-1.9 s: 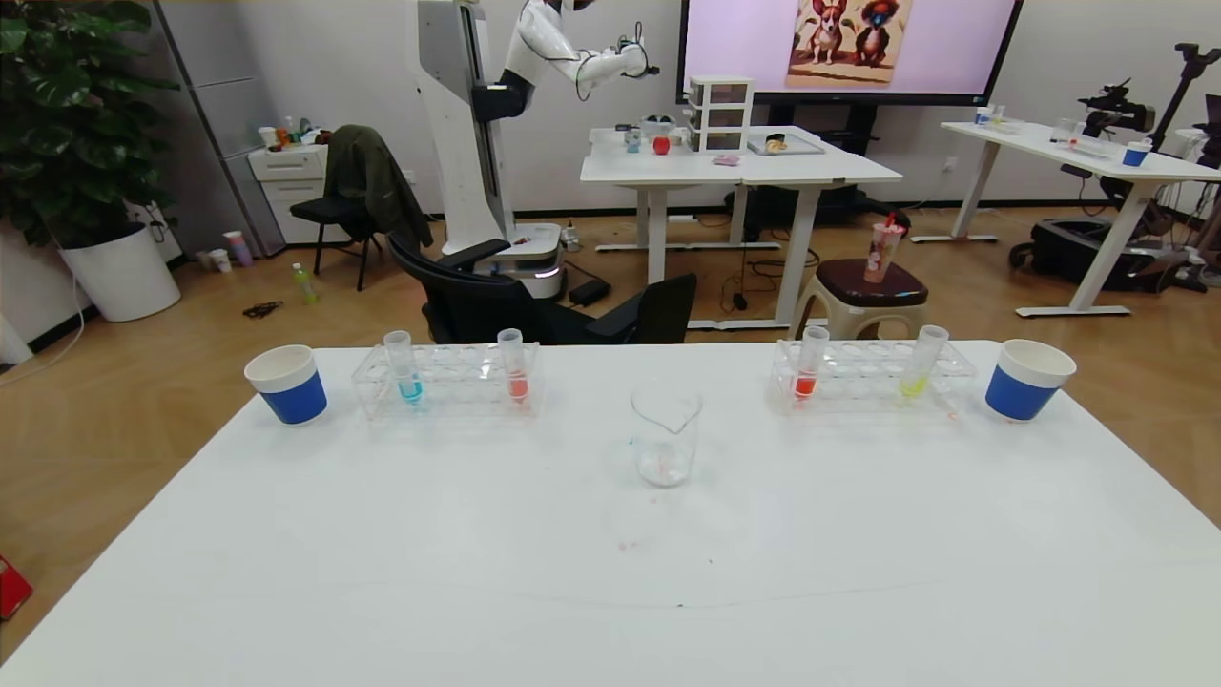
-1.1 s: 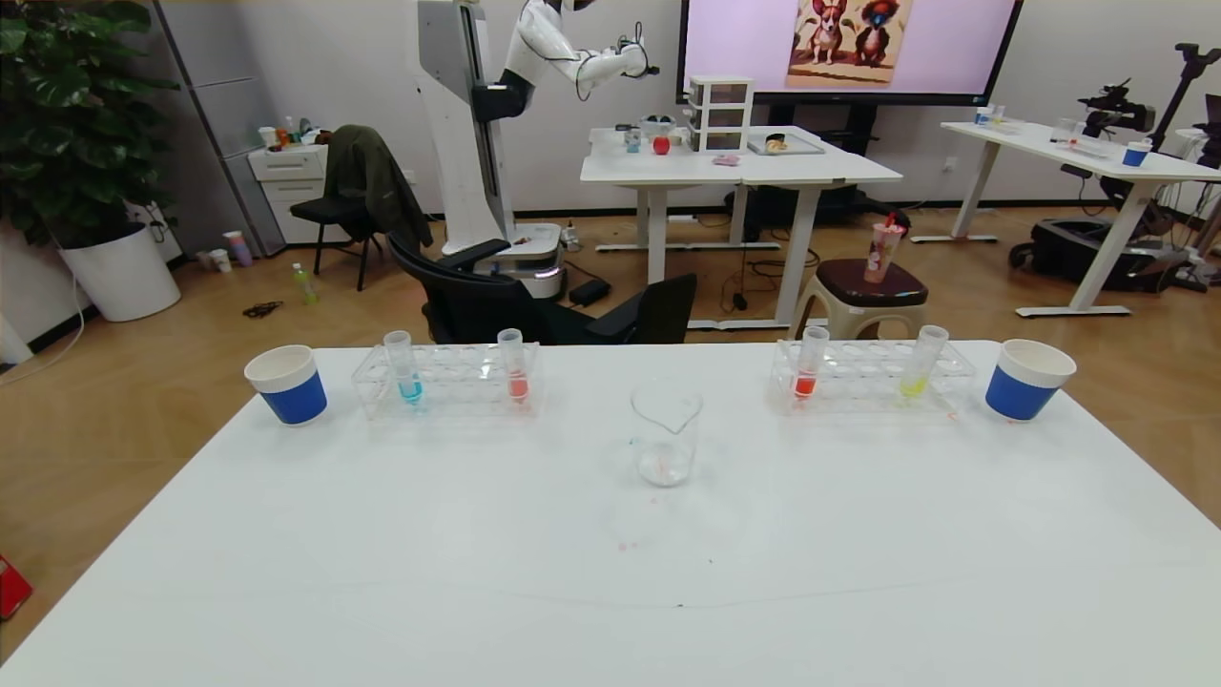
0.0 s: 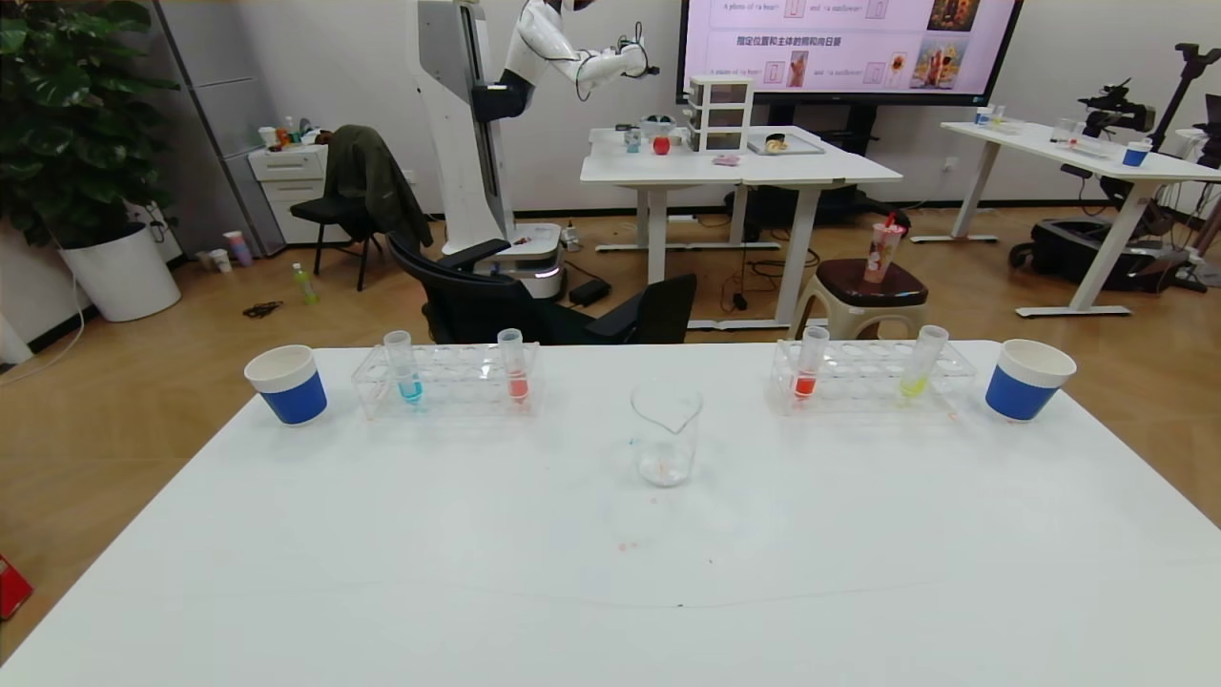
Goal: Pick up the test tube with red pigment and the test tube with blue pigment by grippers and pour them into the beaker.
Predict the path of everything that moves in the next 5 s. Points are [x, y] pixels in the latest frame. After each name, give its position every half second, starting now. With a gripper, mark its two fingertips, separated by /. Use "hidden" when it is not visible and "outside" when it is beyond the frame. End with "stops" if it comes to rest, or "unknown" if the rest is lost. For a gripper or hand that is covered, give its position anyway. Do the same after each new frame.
test tube with red pigment: [809, 365] [809, 365] [809, 365] [809, 365] [809, 365] [809, 365] [809, 365] [809, 365] [810, 362] [814, 351] [819, 340]
robot's right gripper: outside outside outside [1117, 326]/outside [944, 297]/[1040, 291] [850, 330]/[928, 325] [786, 338]/[860, 337] [777, 324]/[846, 324] [775, 324]/[841, 325] [800, 321]/[819, 322] [804, 307]/[824, 307]

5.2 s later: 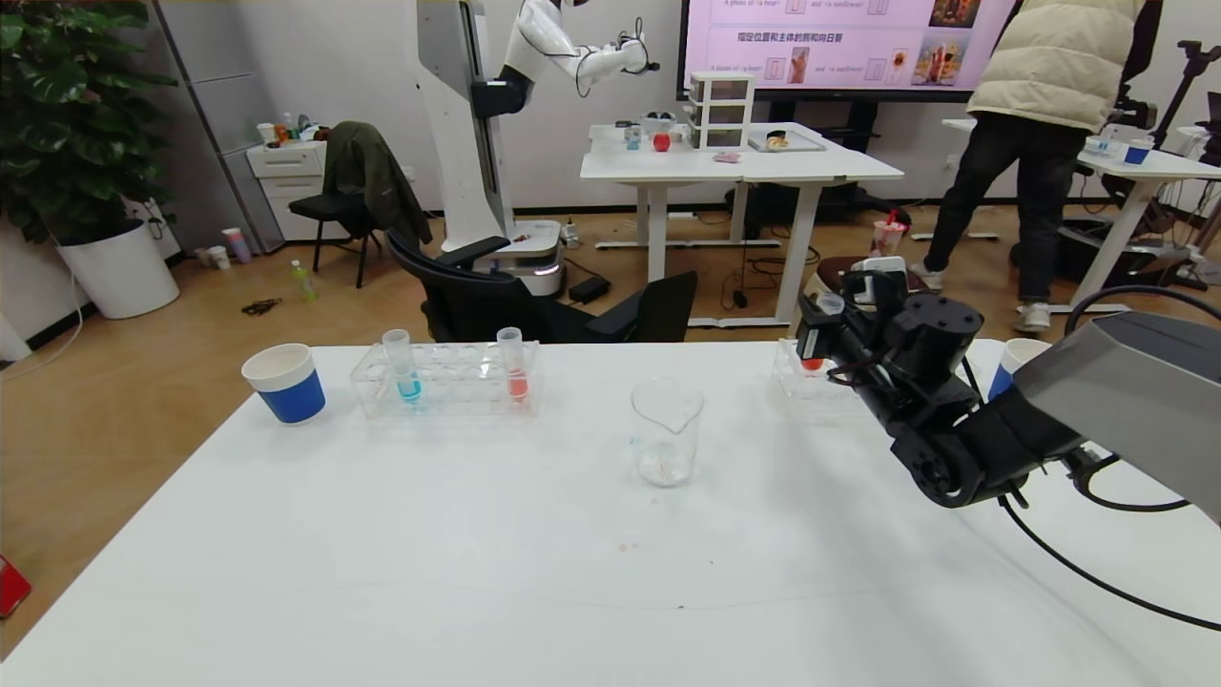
test tube with red pigment: [820, 336] [813, 311] [766, 289] [720, 308] [706, 323] [693, 322] [684, 317] [677, 311] [671, 300] [666, 290] [670, 288]
robot's right gripper: [809, 292]/[829, 291] [798, 266]/[818, 264] [739, 252]/[756, 237] [683, 297]/[696, 274] [668, 326]/[676, 302] [656, 317]/[662, 293] [647, 322]/[652, 299] [640, 318]/[644, 297] [633, 310]/[637, 289] stops

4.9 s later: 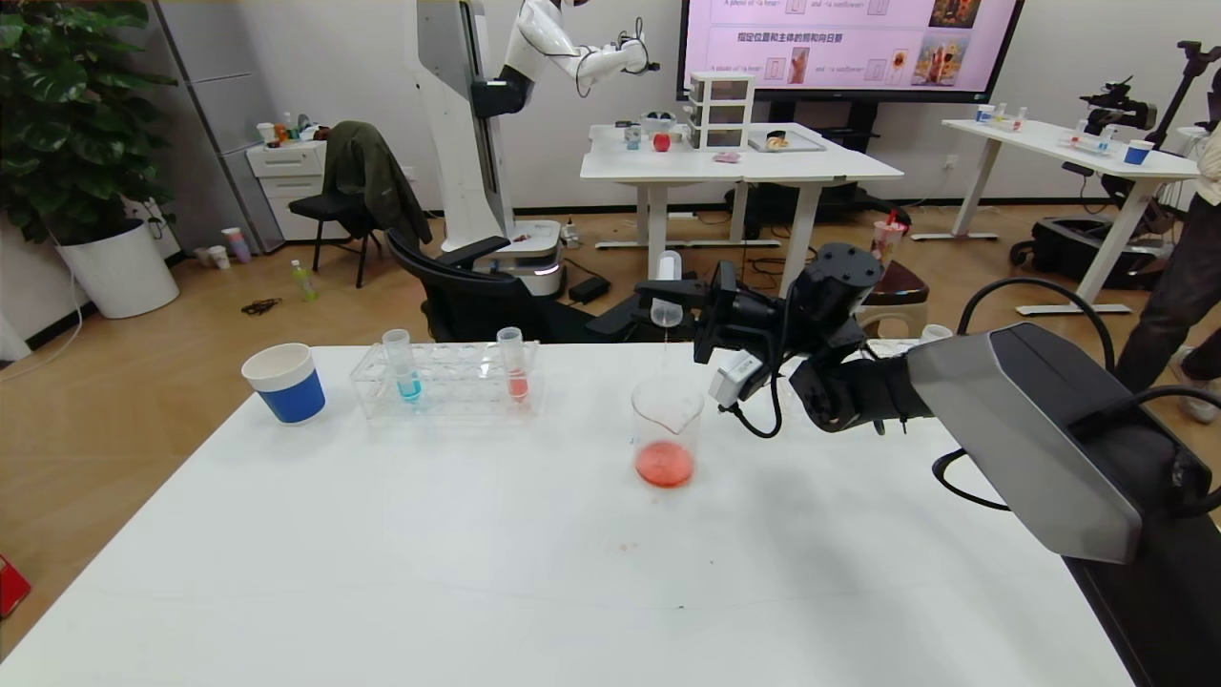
test tube with red pigment: [668, 290] [684, 276] [728, 286] [794, 291] [898, 291] [1025, 286] [1075, 303] [1067, 339] [1053, 361] [1041, 370] [1025, 370]
robot's right gripper: [631, 299]/[635, 280] [641, 274]/[650, 249] [693, 248]/[711, 231] [759, 257]/[779, 252] [863, 235]/[883, 232] [1030, 227]/[1052, 227] [1061, 249]/[1084, 250] [1057, 289]/[1079, 290] [1041, 320]/[1062, 321] [1025, 329]/[1070, 331] [998, 300]/[1072, 303]

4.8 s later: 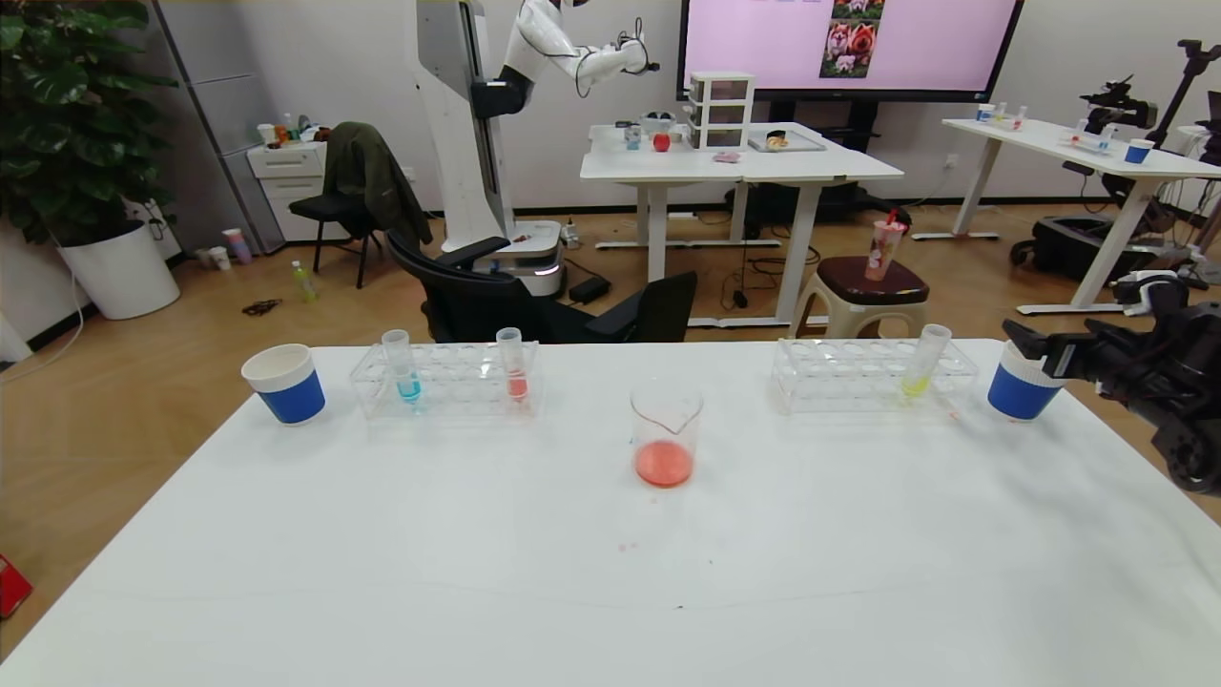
robot's left gripper: outside outside outside outside outside outside outside outside outside outside/[53, 613] [151, 353]/[277, 361]
robot's right gripper: [1010, 315]/[1086, 318] [949, 258]/[1021, 257] [969, 158]/[1056, 156] outside outside outside outside stops

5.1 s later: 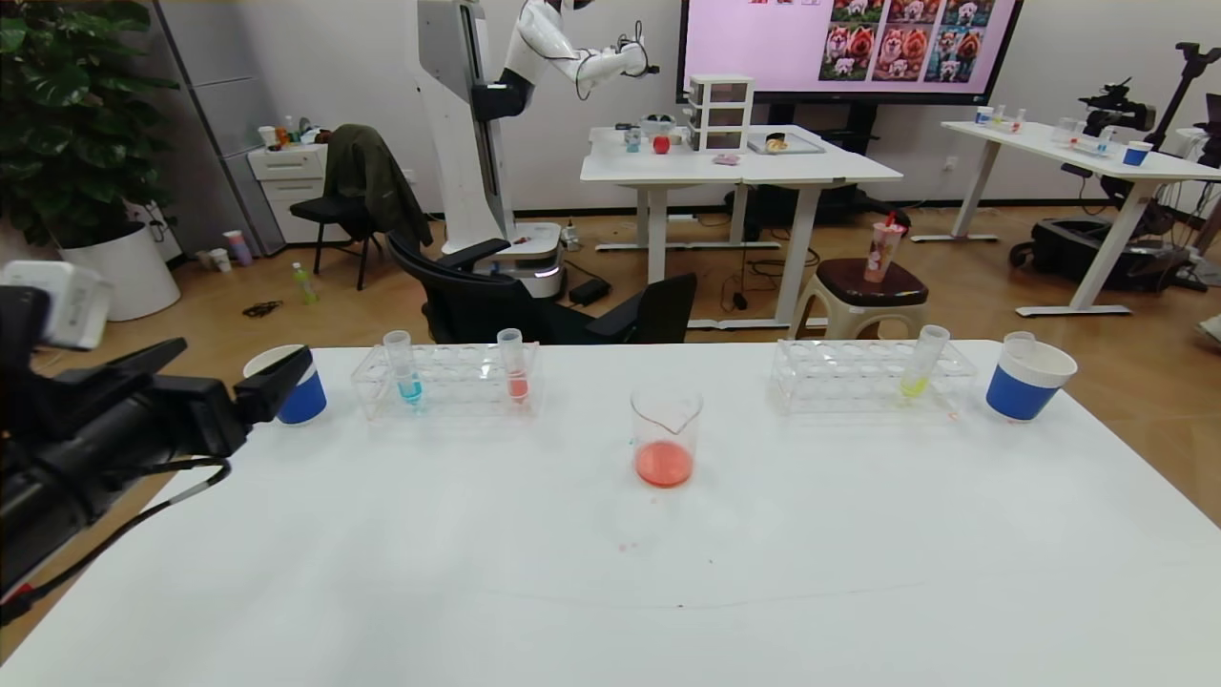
test tube with blue pigment: [404, 370] [404, 370] [404, 370] [404, 370] [402, 370] [401, 370] [395, 347] [393, 306] [492, 278] [586, 283] [632, 296]
robot's left gripper: [183, 351]/[301, 358] [298, 377]/[387, 381] [324, 372]/[406, 374] [352, 344]/[427, 344] [362, 343]/[432, 342] [388, 342]/[408, 342] [383, 319]/[404, 319] [376, 271]/[398, 271] [487, 242]/[508, 247] [605, 248]/[625, 261] [652, 274]/[666, 297]

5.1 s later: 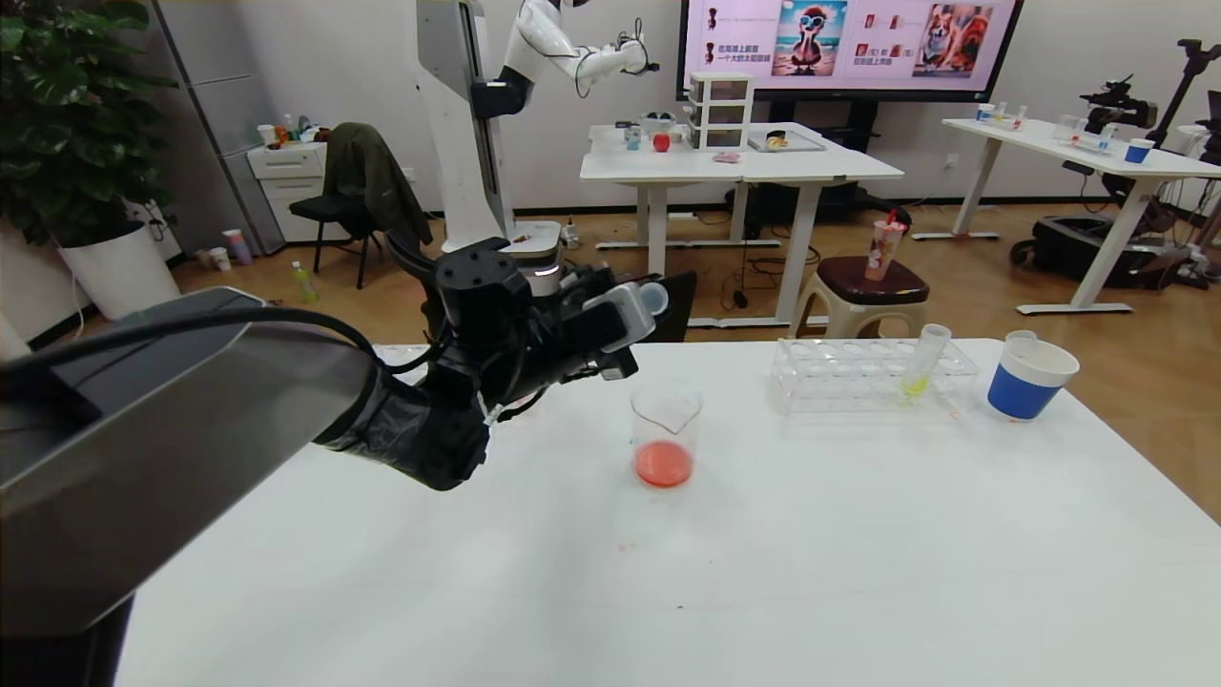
test tube with blue pigment: [639, 300] [644, 300] [648, 323] [646, 330] [645, 332] [647, 330] [650, 330] [634, 314] [586, 279] [544, 270] [490, 267]
robot's left gripper: [662, 281]/[674, 305] [682, 281]/[687, 305] [681, 310]/[684, 332] [682, 323]/[683, 342] [683, 327]/[683, 346] [685, 327]/[684, 346] [686, 326]/[686, 345] [685, 303]/[687, 325] [594, 202]/[615, 217] [532, 246]/[555, 246] [490, 238]/[514, 238]

